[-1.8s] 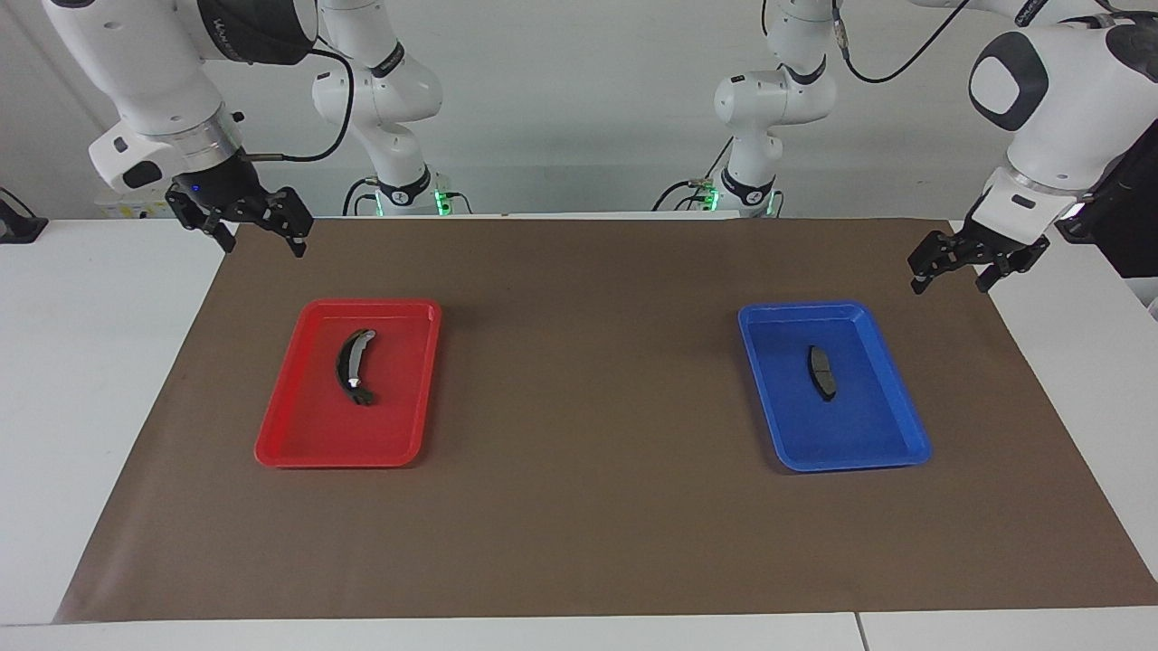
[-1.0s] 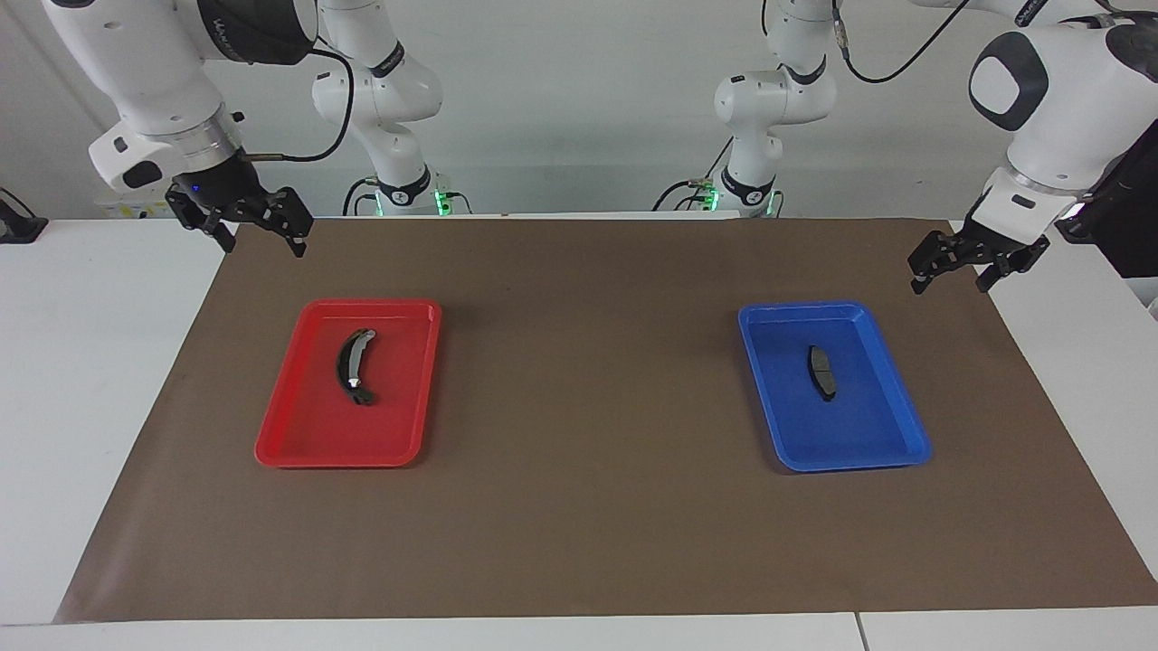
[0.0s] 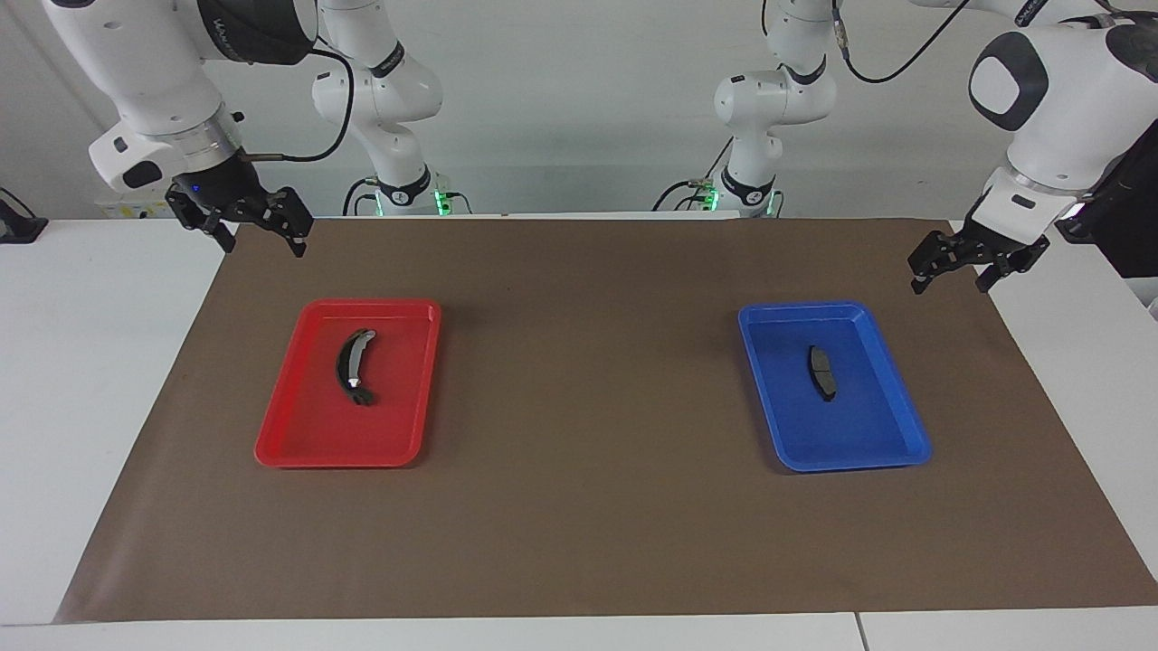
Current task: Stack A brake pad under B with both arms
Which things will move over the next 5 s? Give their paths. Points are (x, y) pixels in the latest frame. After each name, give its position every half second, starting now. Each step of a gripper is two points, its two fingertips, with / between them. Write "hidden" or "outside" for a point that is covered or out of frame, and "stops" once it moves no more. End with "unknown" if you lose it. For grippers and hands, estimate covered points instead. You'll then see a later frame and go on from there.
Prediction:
small dark brake pad: (821, 373) (821, 373) (821, 373) (821, 373) (821, 373) (821, 373) (764, 362) (691, 358) (609, 370) stops
curved black and grey brake pad: (355, 367) (355, 367) (355, 367) (355, 367) (355, 367) (355, 367) (355, 367) (355, 367) (355, 367) (359, 366) (401, 361)
robot's left gripper: (921, 291)/(983, 288) (921, 291)/(983, 288) (909, 303)/(970, 301) (839, 355)/(892, 356) (811, 378)/(856, 377) (819, 379)/(839, 378) (792, 363)/(813, 362) (663, 358)/(684, 357) (597, 376)/(617, 376) (587, 377)/(634, 378) (687, 352)/(739, 353)
robot's right gripper: (231, 247)/(297, 252) (234, 249)/(300, 254) (233, 251)/(299, 256) (237, 258)/(302, 262) (287, 324)/(344, 322) (316, 358)/(367, 355) (320, 367)/(371, 363) (323, 371)/(373, 367) (334, 375)/(364, 372) (340, 374)/(363, 372) (384, 367)/(407, 365)

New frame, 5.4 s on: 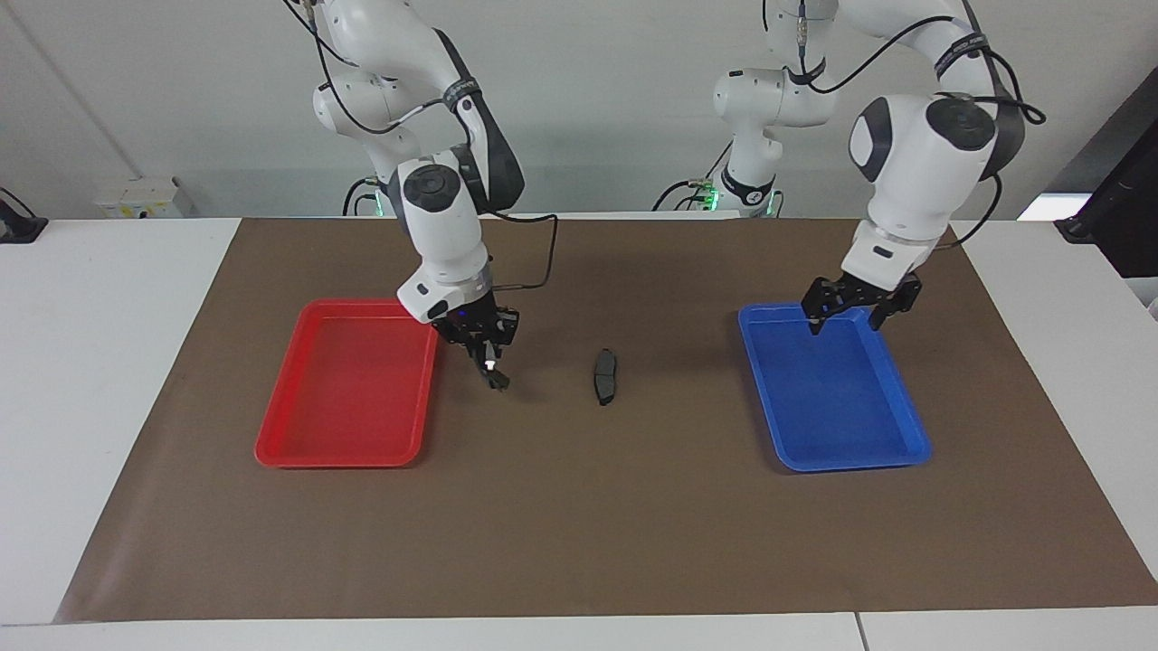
curved black and grey brake pad: (487, 354) (562, 363) (593, 369) (600, 371) stops
robot's left gripper: (813, 333)/(869, 329) (903, 291)/(964, 290) (921, 271)/(982, 271) (923, 269)/(985, 269) (908, 270)/(972, 272) stops
robot's right gripper: (472, 355)/(494, 355) (554, 364)/(577, 365) (579, 369)/(601, 370) (580, 375)/(602, 376) (585, 377)/(606, 378) (583, 378)/(607, 378) (569, 376)/(617, 377) (453, 361)/(509, 367) (333, 325)/(391, 332) (257, 279)/(317, 287) (218, 238)/(283, 246)

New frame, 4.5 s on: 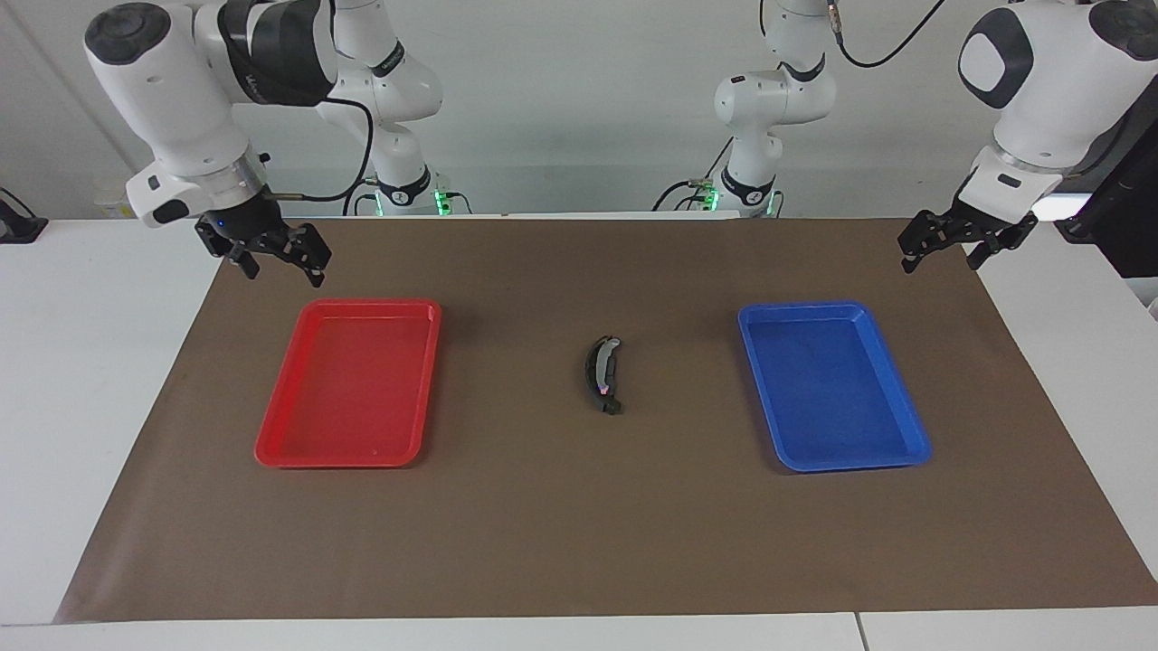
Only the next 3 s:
robot's left gripper: (911, 269)/(973, 265) (912, 269)/(973, 265) (912, 269)/(973, 265) (909, 270)/(971, 266) (883, 271)/(946, 270) (883, 271)/(946, 270) unknown
robot's right gripper: (256, 277)/(317, 285) (218, 238)/(282, 247) (234, 240)/(299, 246) (238, 239)/(304, 245) stops

